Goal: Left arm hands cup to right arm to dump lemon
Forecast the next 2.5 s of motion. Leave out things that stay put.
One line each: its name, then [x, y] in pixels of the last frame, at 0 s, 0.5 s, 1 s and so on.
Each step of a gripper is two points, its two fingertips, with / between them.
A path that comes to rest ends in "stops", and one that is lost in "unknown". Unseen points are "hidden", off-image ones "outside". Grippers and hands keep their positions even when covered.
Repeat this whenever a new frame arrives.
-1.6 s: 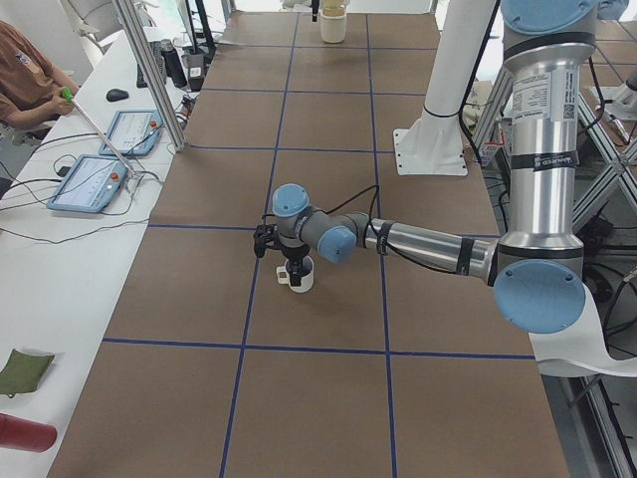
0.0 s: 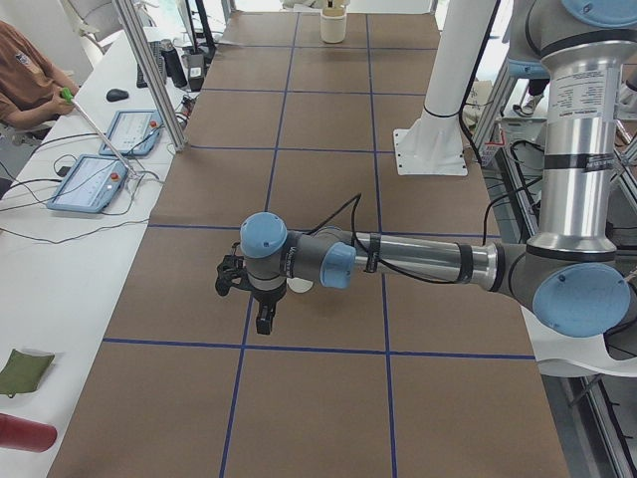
robot's left gripper: [266, 330]/[274, 297] [265, 337]/[275, 303] [265, 338]/[275, 304] [266, 343]/[276, 309] stops

